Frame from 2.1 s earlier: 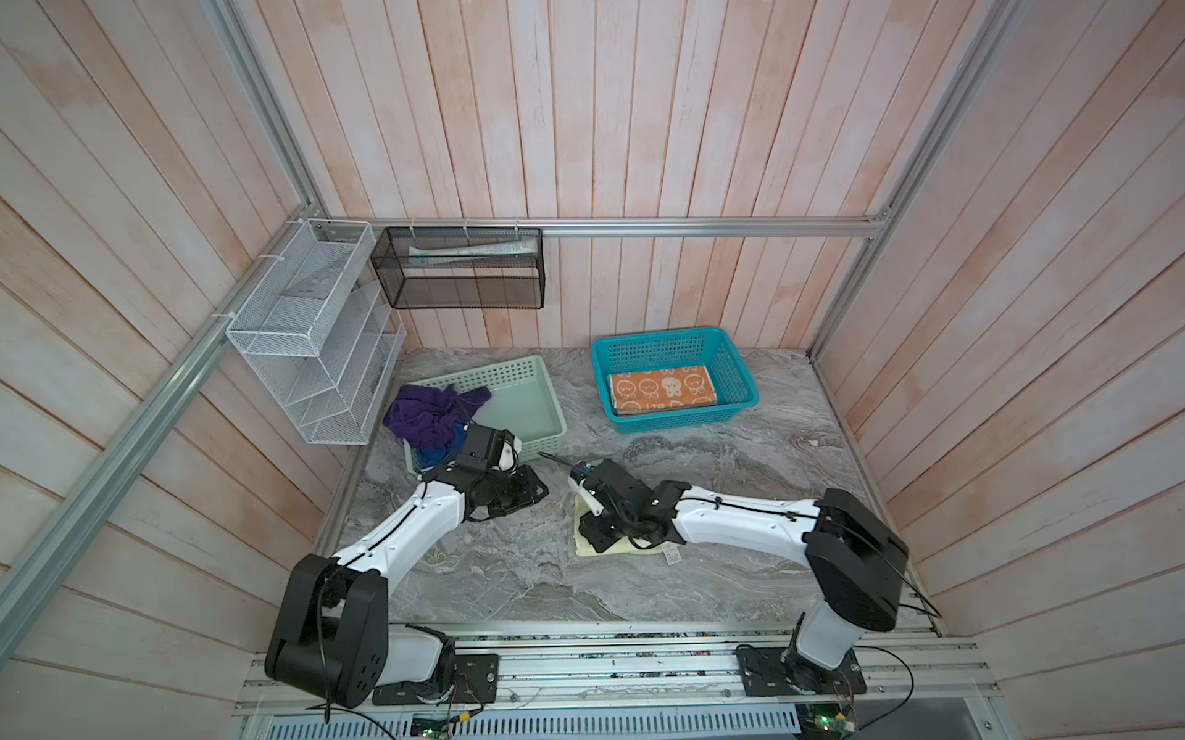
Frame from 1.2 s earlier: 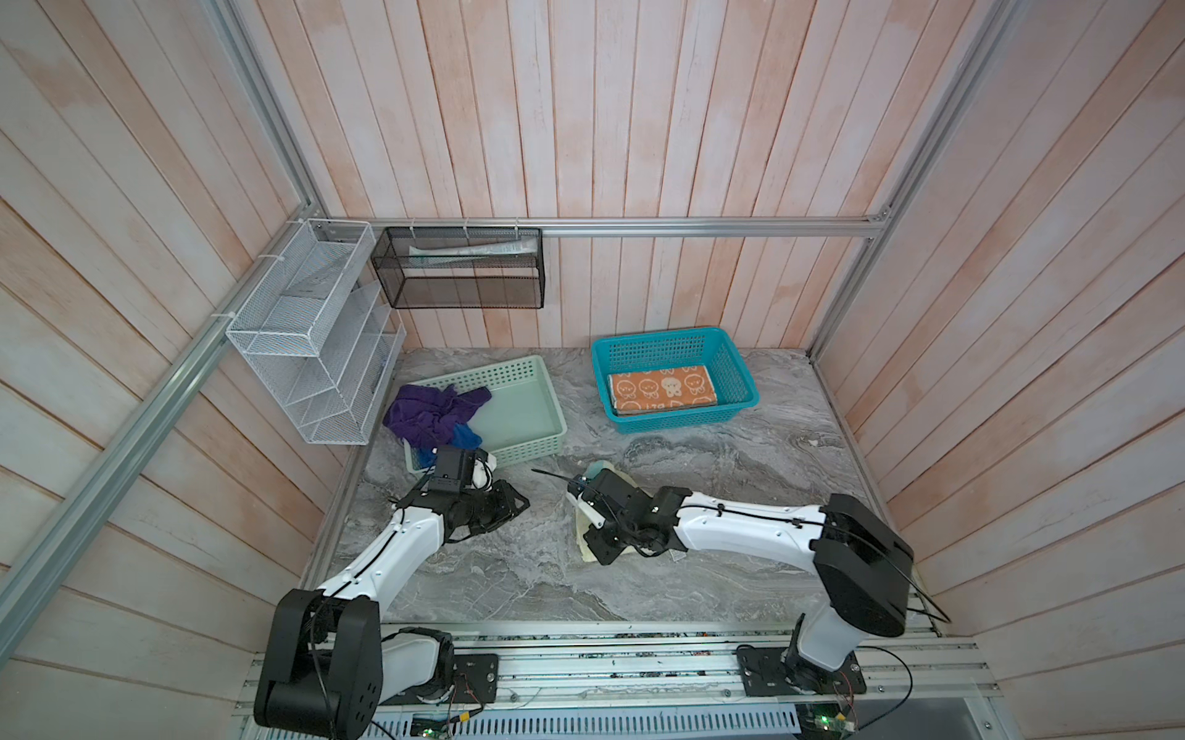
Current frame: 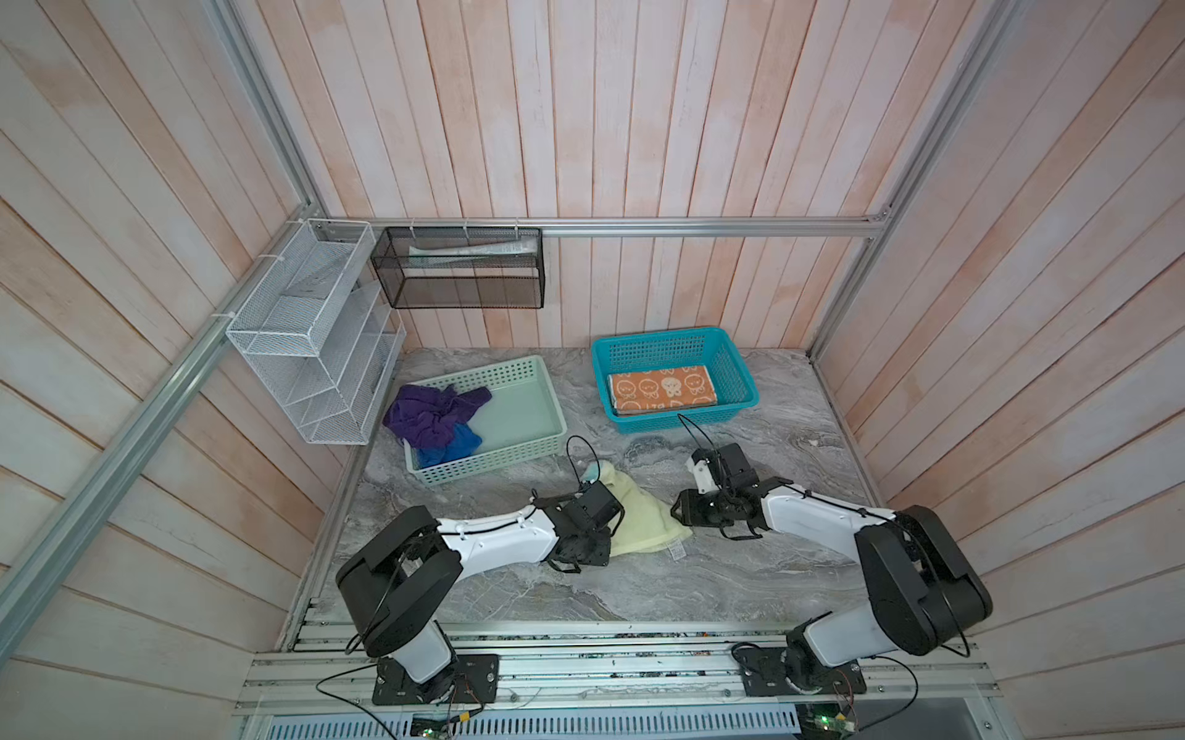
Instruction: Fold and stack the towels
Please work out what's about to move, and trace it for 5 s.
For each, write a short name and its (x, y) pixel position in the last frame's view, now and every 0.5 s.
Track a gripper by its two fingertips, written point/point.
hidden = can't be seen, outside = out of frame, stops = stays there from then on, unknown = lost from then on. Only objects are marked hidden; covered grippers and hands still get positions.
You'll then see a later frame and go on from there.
yellow and teal towel: (631, 514) (633, 516) (647, 517) (669, 482) (656, 467) (620, 477) (613, 491) (614, 507) (615, 522) (616, 533) (617, 519)
left gripper: (607, 561)/(611, 551) (607, 564)/(611, 557) (614, 510)/(618, 503) (619, 440)/(623, 433) (605, 404)/(609, 397) (579, 390)/(583, 382) (574, 434)/(577, 426) (573, 492)/(577, 485) (572, 551)/(576, 543) (577, 512)/(581, 506) (570, 453)/(572, 447)
right gripper: (676, 520)/(670, 509) (683, 525)/(678, 516) (699, 490)/(694, 482) (755, 426)/(752, 419) (753, 402)/(749, 395) (700, 409)/(696, 402) (681, 448)/(677, 440) (672, 494)/(667, 487) (663, 540)/(657, 533) (661, 506)/(657, 500) (665, 450)/(662, 445)

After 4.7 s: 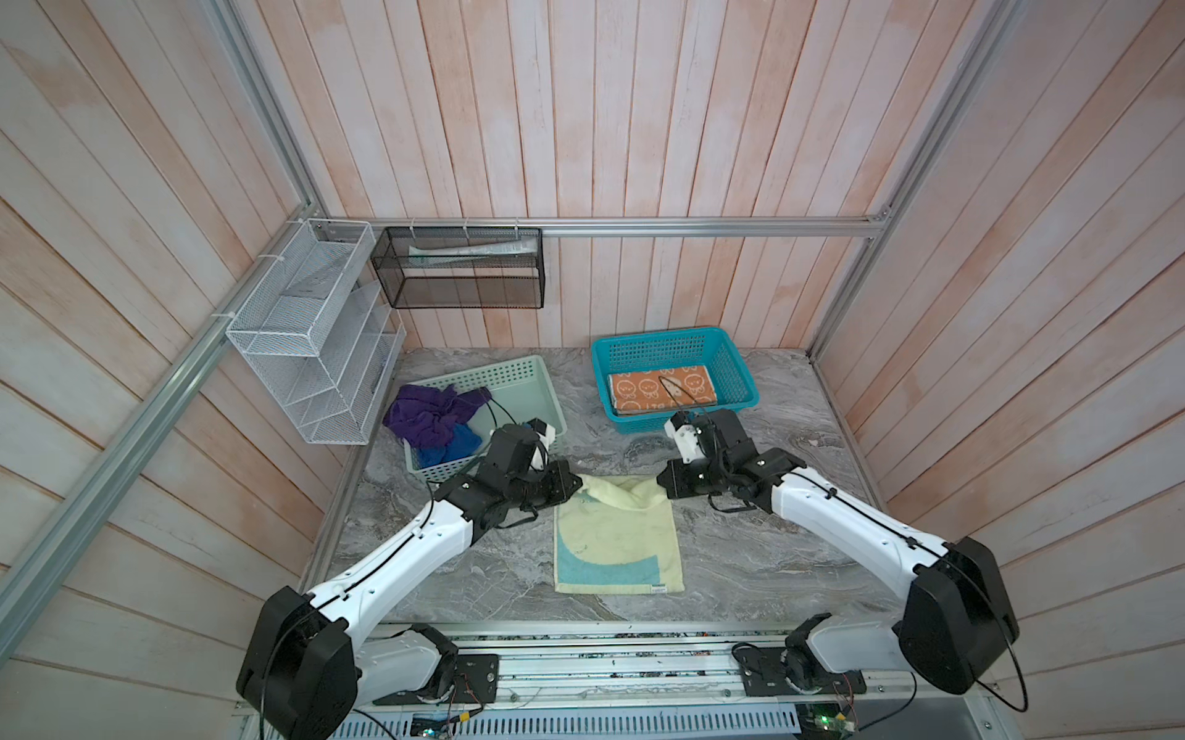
yellow and teal towel: (617, 536) (617, 507) (617, 529) (618, 535) (618, 544) (618, 548) (618, 544) (615, 530) (614, 522) (617, 525) (618, 532)
left gripper: (580, 487)/(583, 481) (563, 431)/(565, 424) (561, 499)/(565, 494) (567, 519)/(571, 514) (565, 552)/(569, 546) (560, 578)/(563, 571) (565, 570)/(568, 562) (567, 563)/(571, 555) (568, 554)/(572, 548) (567, 562)/(571, 556) (568, 571)/(573, 564)
right gripper: (661, 485)/(657, 479) (668, 427)/(665, 422) (672, 490)/(668, 485) (670, 516)/(666, 510) (669, 553)/(665, 547) (669, 578)/(665, 571) (672, 564)/(668, 557) (671, 548)/(667, 541) (674, 529)/(670, 522) (679, 535)/(675, 527) (674, 553)/(670, 544)

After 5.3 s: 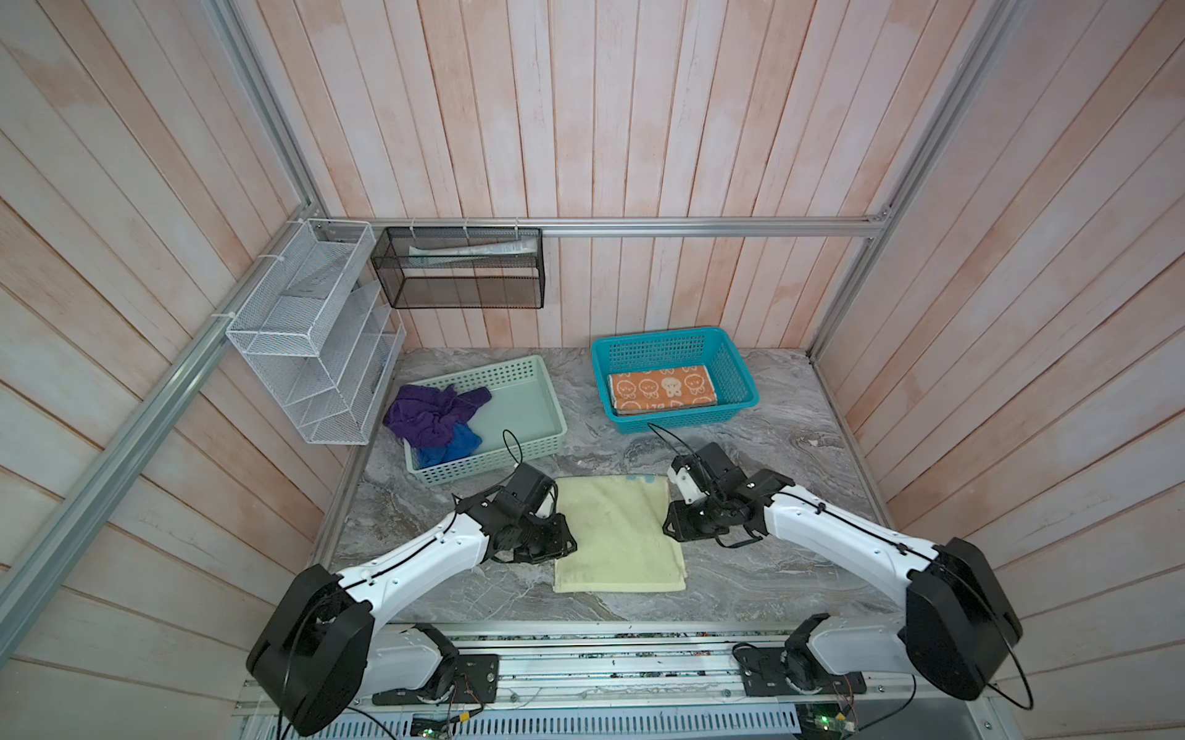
left gripper: (572, 551)/(578, 544) (583, 562)/(589, 555) (588, 565)/(593, 557) (592, 567)/(597, 559) (593, 561)/(598, 553) (588, 542)/(593, 532) (583, 524)/(589, 512) (578, 510)/(584, 500) (574, 500)/(579, 491) (574, 504)/(579, 497) (574, 508)/(578, 502)
right gripper: (668, 536)/(663, 527) (670, 499)/(665, 490) (669, 489)/(663, 480) (667, 478)/(662, 470) (669, 479)/(663, 471) (674, 499)/(667, 488) (679, 518)/(672, 505) (676, 506)/(670, 496) stops

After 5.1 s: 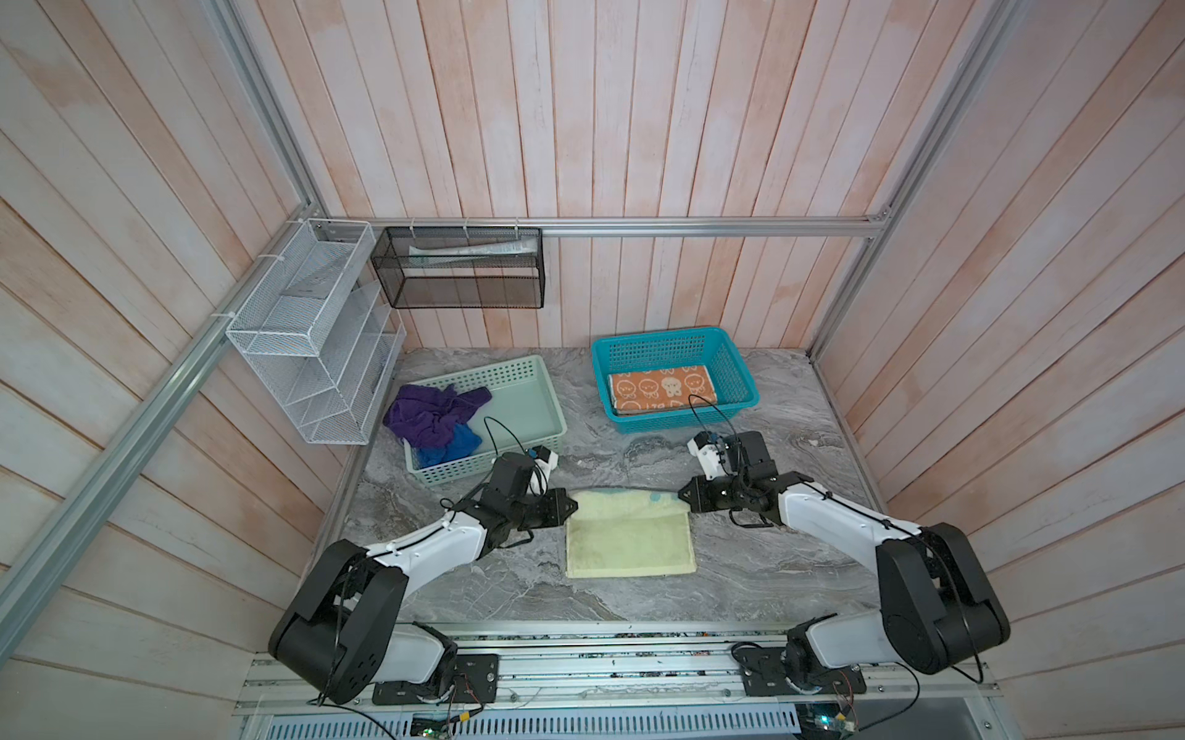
yellow and teal towel: (629, 533) (629, 537) (629, 547) (630, 552) (631, 553) (631, 553) (634, 556) (636, 557) (632, 552) (619, 489) (615, 383)
left gripper: (574, 509)/(578, 503) (574, 515)/(578, 509) (568, 542)/(571, 535) (563, 551)/(567, 544) (554, 568)/(561, 553) (587, 564)/(594, 553) (615, 576)/(623, 567) (658, 577)/(665, 568) (657, 572)/(666, 563) (626, 544)/(635, 533) (588, 512)/(596, 499)
right gripper: (681, 499)/(678, 492) (681, 508)/(677, 502) (680, 540)/(677, 534) (684, 534)/(680, 526) (691, 538)/(683, 527) (668, 562)/(663, 551) (677, 567)/(671, 557) (685, 559)/(678, 548) (674, 539)/(668, 529) (646, 470)/(641, 461) (635, 372)/(631, 363)

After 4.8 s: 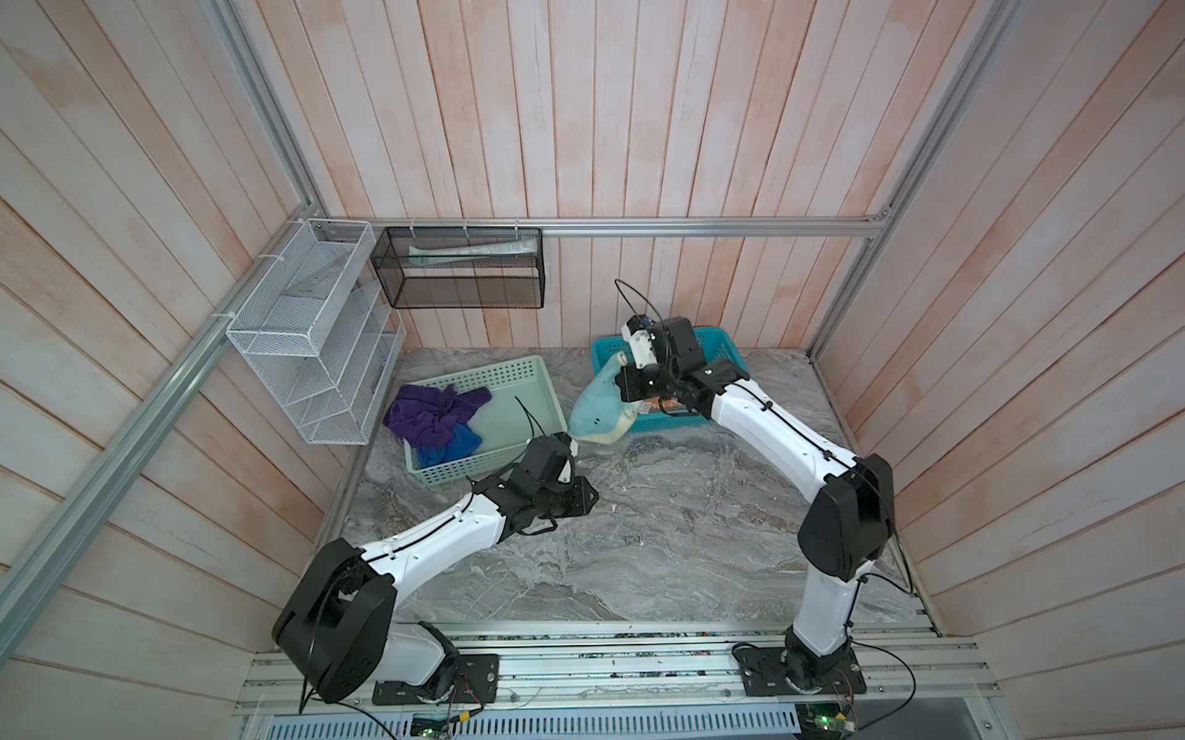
yellow and teal towel: (605, 401) (629, 355) (645, 371) (661, 387) stops
purple towel: (431, 413) (431, 413) (431, 413) (431, 413) (431, 413) (431, 413) (431, 409) (436, 411) (443, 414) (449, 417) (487, 376)
left gripper: (591, 509)/(600, 494) (583, 518)/(591, 507) (582, 518)/(590, 507) (581, 518)/(589, 507) (522, 431)/(524, 416) (474, 418)/(467, 411) (472, 409)/(465, 403) (468, 405)/(461, 399) (463, 403)/(457, 397) (458, 400)/(453, 395) (493, 354)/(491, 347)
right gripper: (618, 387)/(615, 377) (659, 350)/(655, 340) (680, 359)/(676, 349) (702, 368)/(696, 357) (665, 385)/(655, 368) (643, 470)/(633, 455) (638, 484)/(629, 469) stops

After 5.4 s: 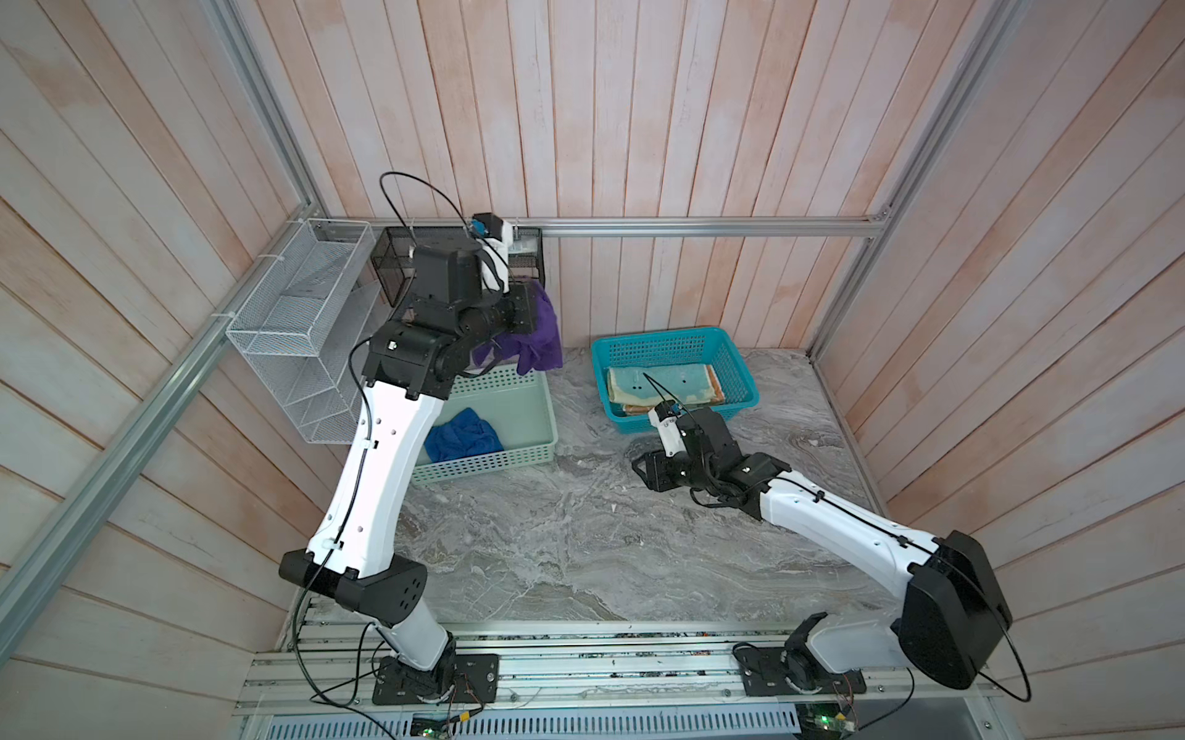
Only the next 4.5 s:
purple towel: (524, 335) (589, 413) (654, 492) (652, 509) (634, 525) (614, 536) (617, 550) (618, 557) (616, 551) (615, 548)
left gripper: (530, 309)/(530, 300) (558, 398)/(562, 385) (587, 487)/(594, 470) (602, 524)/(608, 509) (590, 547)/(595, 534) (578, 547)/(582, 532) (594, 555)/(599, 541) (602, 559)/(607, 544) (596, 553)/(602, 541) (592, 549)/(598, 538)
right gripper: (641, 479)/(631, 462) (661, 498)/(653, 481) (681, 516)/(674, 499) (702, 508)/(696, 494) (710, 513)/(703, 500) (694, 527)/(685, 513) (671, 519)/(661, 503) (646, 510)/(635, 494) (623, 507)/(614, 494) (609, 505)/(602, 494)

